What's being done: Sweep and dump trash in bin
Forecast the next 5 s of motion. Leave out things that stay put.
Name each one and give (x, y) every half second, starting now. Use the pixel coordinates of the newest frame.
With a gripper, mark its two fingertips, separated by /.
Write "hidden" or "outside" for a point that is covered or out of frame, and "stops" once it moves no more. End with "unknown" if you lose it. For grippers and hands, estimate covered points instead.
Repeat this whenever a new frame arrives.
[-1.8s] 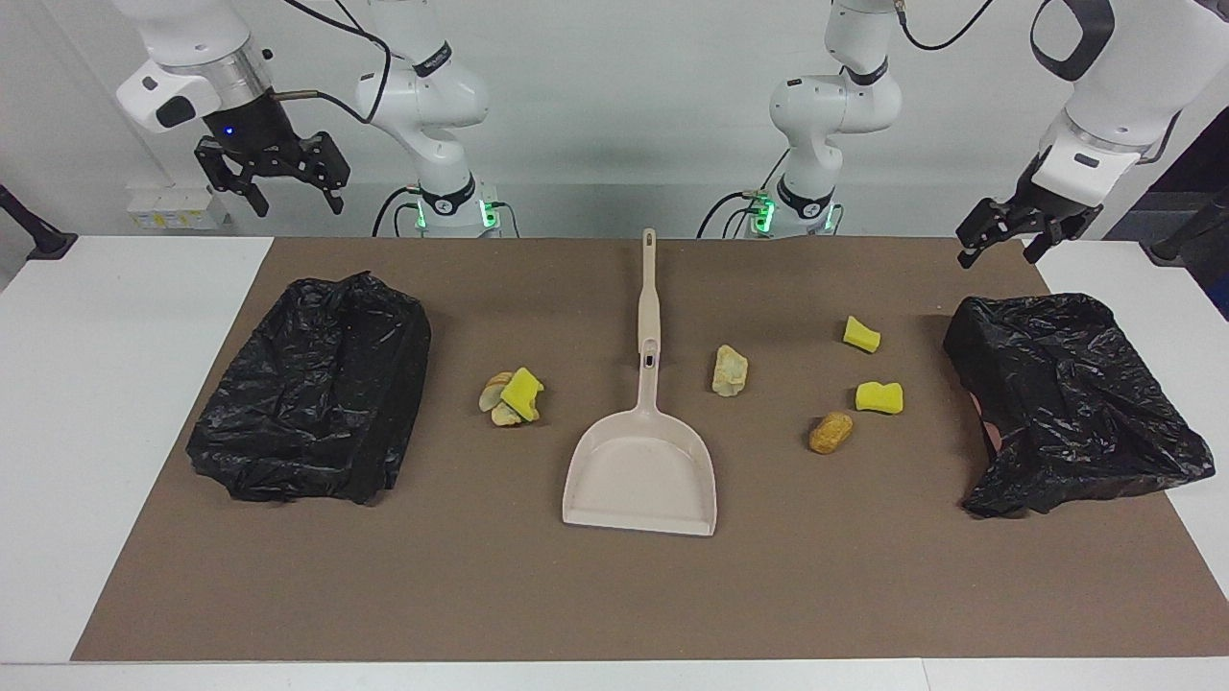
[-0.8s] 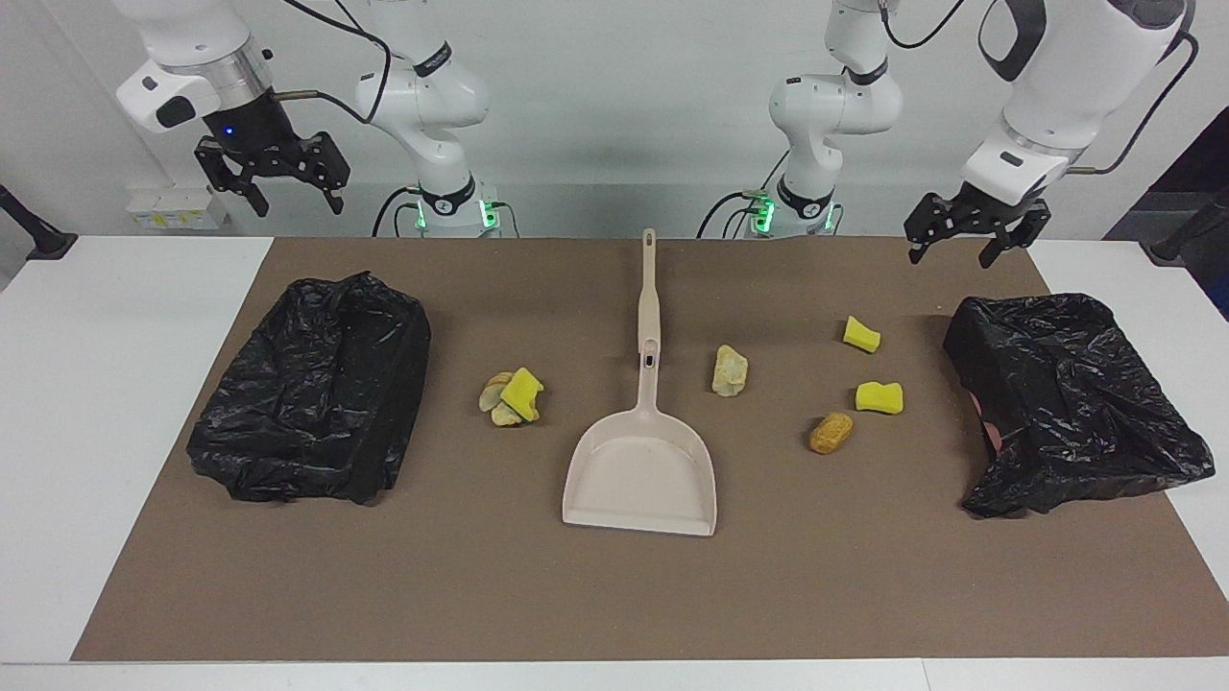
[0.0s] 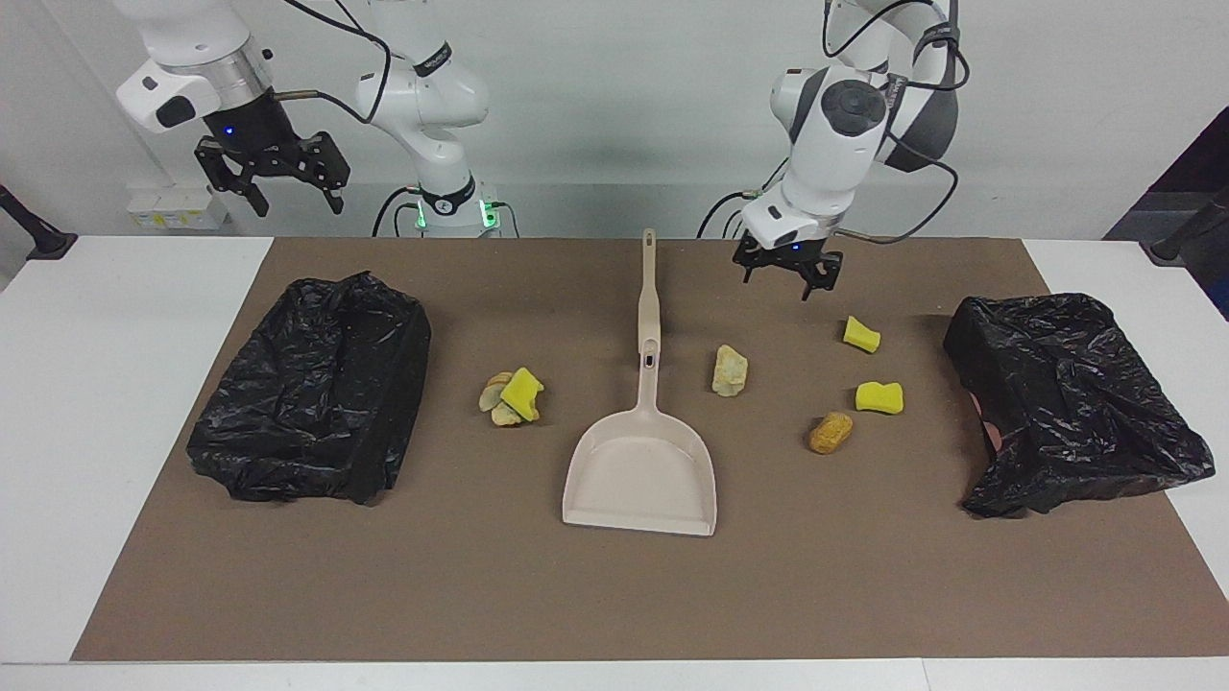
beige dustpan: (641, 466) (641, 466) (641, 466) (641, 466) (641, 466) (641, 466) (641, 466) (641, 466) (645, 463) (640, 413) (639, 372)
beige hand brush: (649, 303) (649, 303) (649, 303) (644, 306) (674, 303) (760, 299) (825, 303) (854, 310) (857, 325) (810, 340) (818, 349)
yellow sponge piece: (862, 334) (862, 334) (862, 334) (862, 334) (862, 334) (862, 334) (860, 335) (856, 338) (842, 348) (791, 359) (787, 363)
yellow sponge piece: (879, 397) (879, 397) (879, 397) (879, 397) (879, 397) (879, 397) (879, 397) (879, 397) (879, 398) (867, 413) (862, 418)
robot's left gripper: (749, 280)/(803, 296) (642, 260)/(689, 275) (629, 269)/(671, 284) (643, 277)/(664, 284) (665, 269)/(678, 271) (750, 255)/(763, 253) (822, 255)/(835, 251) (848, 269)/(860, 263) (828, 301)/(840, 296) (789, 312)/(802, 309) (787, 307)/(800, 305)
robot's right gripper: (267, 212)/(336, 210) (267, 211)/(337, 209) (334, 253)/(402, 248) (394, 295)/(458, 287) (410, 299)/(473, 290) (501, 320)/(560, 319) (597, 367)/(651, 372) (625, 375)/(674, 377) (630, 381)/(648, 380) (573, 350)/(590, 343) (553, 327)/(562, 313)

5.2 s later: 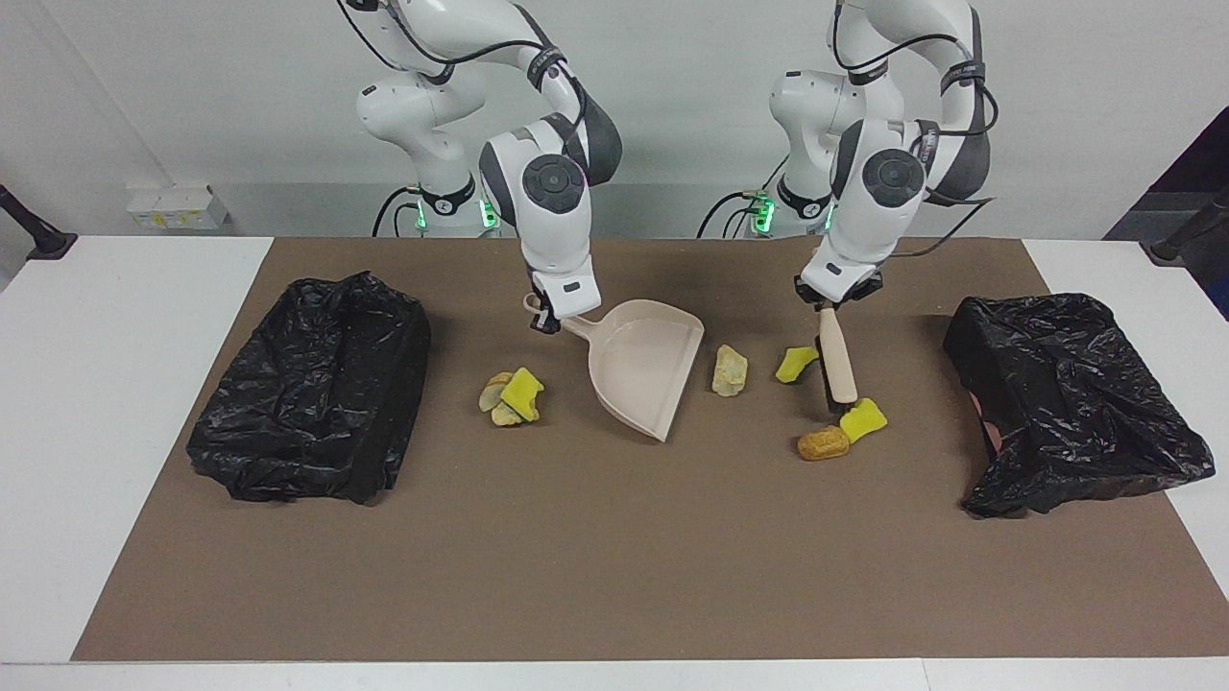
beige hand brush: (835, 351) (904, 393) (891, 429) (809, 411) (705, 357) (715, 343) (827, 339) (895, 345) (842, 354) (750, 345) (681, 339)
yellow sponge piece: (797, 363) (860, 387) (896, 395) (859, 394) (862, 379) (862, 378) (862, 378) (849, 381) (812, 389) (722, 371) (658, 361)
yellow sponge piece: (862, 418) (862, 418) (858, 417) (788, 400) (692, 348) (666, 343) (674, 349) (674, 349) (676, 349) (669, 347) (650, 349)
golden brown bread piece: (824, 443) (824, 443) (824, 443) (762, 440) (652, 359) (624, 351) (624, 353) (625, 356) (627, 357) (628, 357) (617, 369)
pale bread chunk: (730, 370) (730, 370) (730, 370) (730, 370) (673, 334) (642, 330) (643, 330) (644, 331) (645, 332) (643, 332) (632, 332)
robot's left gripper: (819, 309)/(833, 308) (892, 348)/(908, 349) (887, 384)/(903, 386) (824, 372)/(838, 378) (729, 329)/(738, 337) (717, 306)/(729, 313) (829, 296)/(843, 299) (911, 300)/(926, 299) (841, 316)/(855, 314) (752, 309)/(766, 311) (680, 299)/(692, 303)

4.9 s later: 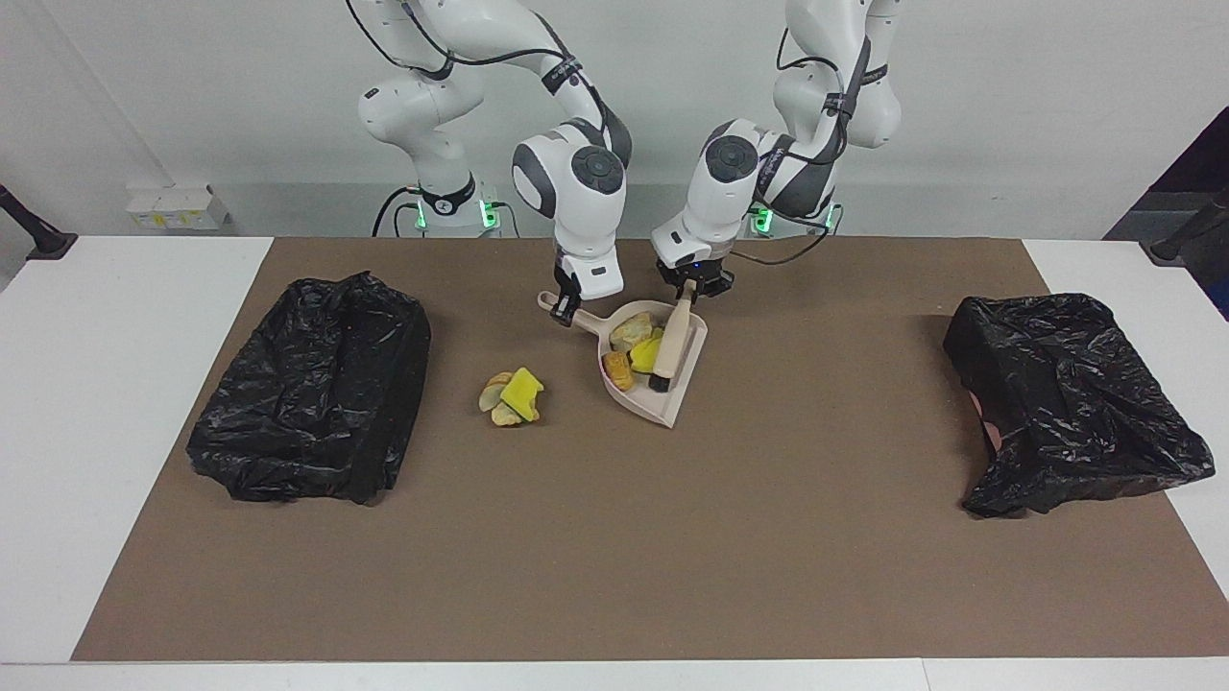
beige dustpan: (647, 357) (647, 357) (621, 357) (479, 331) (320, 301) (276, 295) (263, 298) (251, 286) (325, 275) (484, 334) (620, 420)
beige hand brush: (674, 336) (714, 353) (758, 370) (732, 352) (699, 314) (694, 309) stops
yellow sponge piece: (657, 359) (664, 368) (638, 372) (498, 350) (335, 322) (322, 319) (366, 326) (388, 330) stops
yellow sponge piece: (649, 349) (657, 349) (630, 351) (494, 323) (335, 297) (316, 298) (351, 311) (369, 317) hidden (369, 317) (369, 317)
golden brown bread piece: (616, 369) (620, 369) (588, 369) (441, 341) (281, 314) (275, 321) (331, 344) (359, 355) stops
pale bread chunk: (632, 332) (632, 334) (606, 330) (475, 300) (318, 274) (290, 282) (320, 304) (334, 316) hidden (334, 317) (334, 317)
robot's left gripper: (679, 298)/(692, 301) (711, 315)/(724, 318) (752, 331)/(765, 332) (722, 318)/(736, 318) (683, 282)/(696, 280) (678, 279)/(694, 276) (681, 294)/(726, 283) (735, 319)/(785, 312) (833, 329)/(887, 328) (929, 330)/(985, 332) (957, 324)/(1014, 322)
robot's right gripper: (565, 325)/(572, 313) (565, 325)/(572, 313) (532, 314)/(541, 302) (396, 275)/(410, 263) (220, 256)/(235, 243) (152, 272)/(159, 256) (152, 284)/(153, 266) (135, 263)/(136, 243) (221, 206)/(234, 192) (418, 251)/(437, 244) (586, 333)/(605, 331)

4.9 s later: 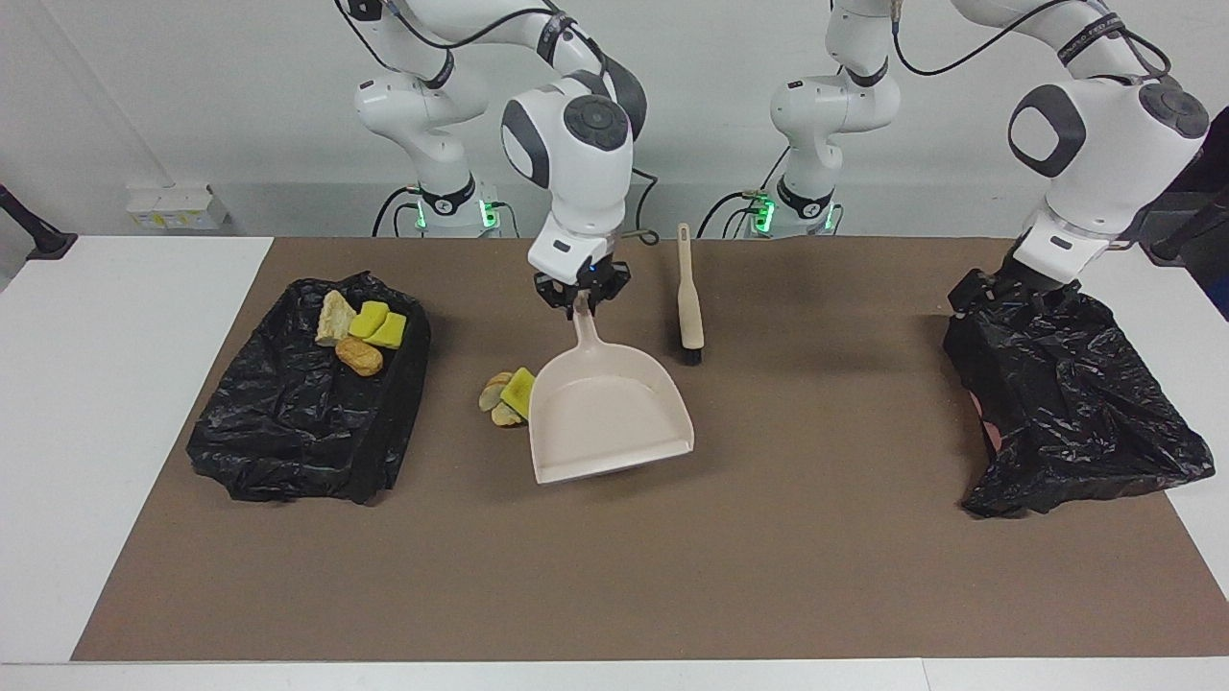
beige dustpan: (605, 405) (685, 485) (700, 489) (709, 491) (709, 491) (709, 491) (709, 491) (709, 491) (709, 493) (710, 504) (729, 502)
beige hand brush: (689, 303) hidden hidden hidden (689, 303) (689, 303) (689, 303) (689, 303) (685, 300) (648, 297) (549, 317)
robot's left gripper: (959, 326)/(1016, 326) (951, 300)/(1011, 297) (952, 279)/(1013, 276) (944, 261)/(1006, 261) (883, 270)/(947, 278) (802, 311)/(862, 326) (736, 352)/(791, 367) (691, 375)/(746, 387) (673, 397)/(712, 402) (695, 406)/(714, 408) (746, 404)/(766, 409)
robot's right gripper: (567, 315)/(585, 312) (666, 393)/(684, 392) (684, 403)/(708, 402) (669, 372)/(725, 368) (660, 289)/(711, 283) (661, 269)/(705, 260) (659, 260)/(702, 252) (658, 261)/(697, 254) (668, 262)/(680, 259) (635, 253)/(647, 251) (533, 248)/(548, 246)

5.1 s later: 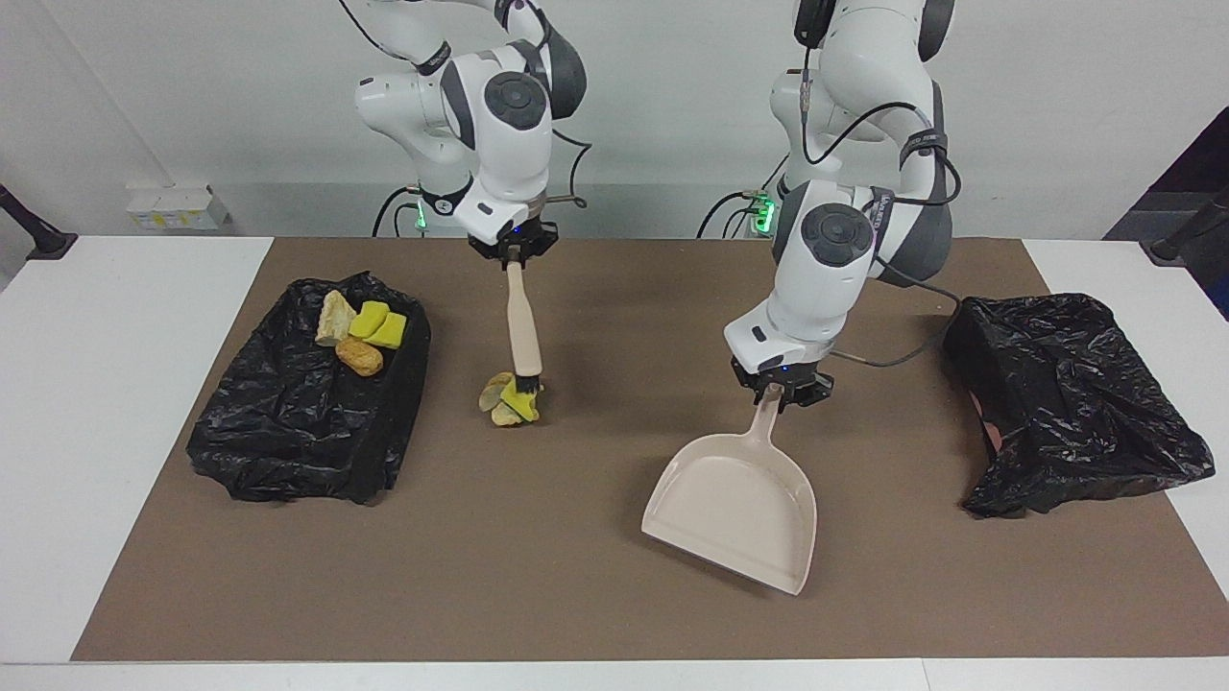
beige dustpan: (735, 501) (723, 462) (697, 421) (667, 392) (669, 393) (680, 406) (696, 412) (729, 420) (778, 412) (864, 388) (974, 360)
beige hand brush: (520, 324) (491, 365) (497, 387) (559, 378) (604, 354) (586, 315) (613, 299) (639, 302) (654, 305) stops
yellow and green sponge piece: (522, 393) (522, 393) (540, 389) (595, 391) (647, 410) (662, 418) (683, 431) (719, 443) (771, 436) (861, 413) (977, 380)
pale crusty bread piece: (497, 392) (499, 390) (518, 383) (575, 374) (626, 369) (642, 366) (657, 370) (688, 375) (734, 362) (815, 338) (921, 312)
tan crusty bread piece: (509, 413) (509, 413) (529, 410) (584, 407) (630, 416) (646, 432) (663, 439) (698, 447) (749, 439) (838, 416) (954, 385)
robot's left gripper: (761, 401)/(781, 408) (802, 383)/(819, 396) (780, 372)/(787, 387) (737, 353)/(743, 368) (733, 355)/(740, 370) (760, 370)/(768, 385) (777, 378)/(784, 394) (818, 393)/(826, 409) (867, 379)/(877, 397) (952, 359)/(962, 377) (1067, 323)/(1080, 340)
robot's right gripper: (503, 268)/(518, 268) (440, 324)/(456, 324) (493, 332)/(507, 333) (558, 328)/(571, 329) (623, 306)/(636, 304) (570, 258)/(585, 257) (603, 251)/(617, 251) (629, 253)/(642, 253) (644, 259)/(657, 259) (651, 259)/(664, 259) (651, 267)/(667, 267)

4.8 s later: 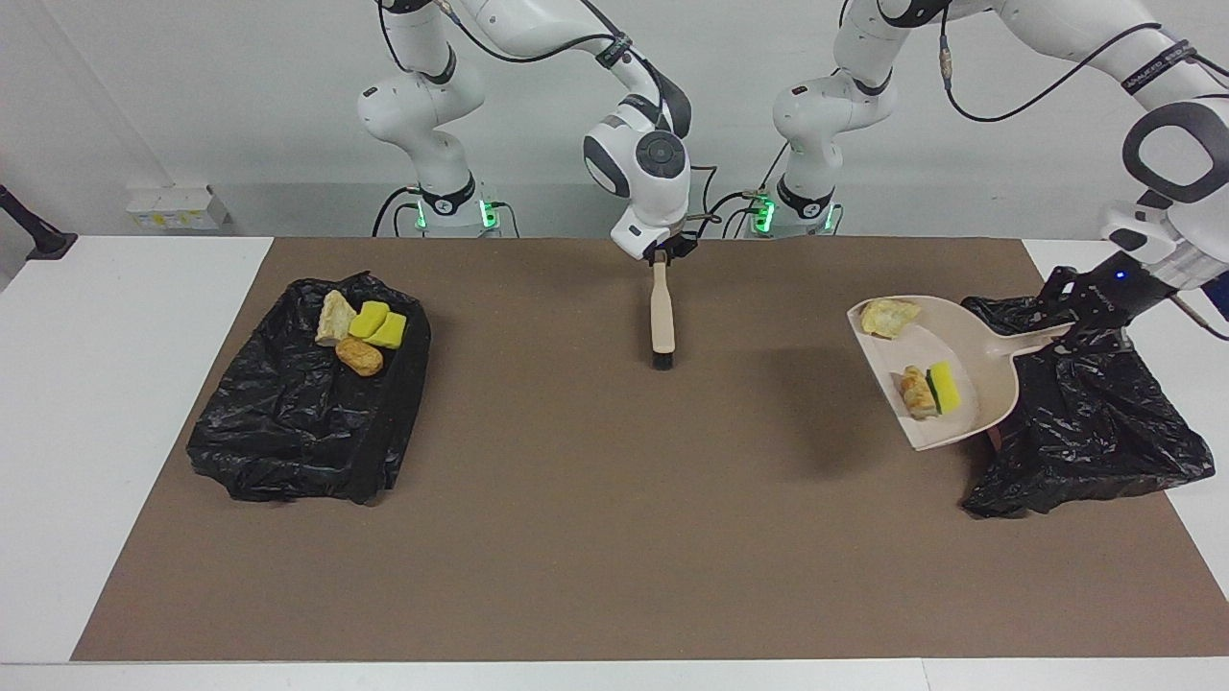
beige dustpan: (939, 367) (1046, 346) (1135, 345) (1165, 347) (1146, 342) (1097, 342) (1003, 351) (879, 364) (746, 373) (671, 399) (643, 424)
yellow and green sponge piece: (941, 388) (1051, 363) (1120, 359) (1032, 374) (1028, 373) (1027, 372) hidden (1027, 372) stops
pale crusty bread piece: (889, 317) (986, 303) (1060, 313) (1060, 318) (1039, 323) (1025, 326) hidden (1025, 326) stops
tan crusty bread piece: (918, 392) (1028, 373) (1101, 378) (1048, 391) stops
robot's left gripper: (1029, 337)/(1041, 354) (1136, 295)/(1152, 310) outside outside outside (1184, 256)/(1204, 272) (1086, 267)/(1106, 281) (939, 279)/(958, 290) (785, 279)/(804, 287) (674, 312)/(692, 318) (654, 337)/(671, 340)
robot's right gripper: (652, 264)/(667, 263) (644, 267)/(678, 266) (606, 303)/(656, 304) (532, 333)/(585, 339) (441, 331)/(500, 341) (299, 276)/(366, 285) (259, 214)/(328, 223) (252, 217)/(321, 224) stops

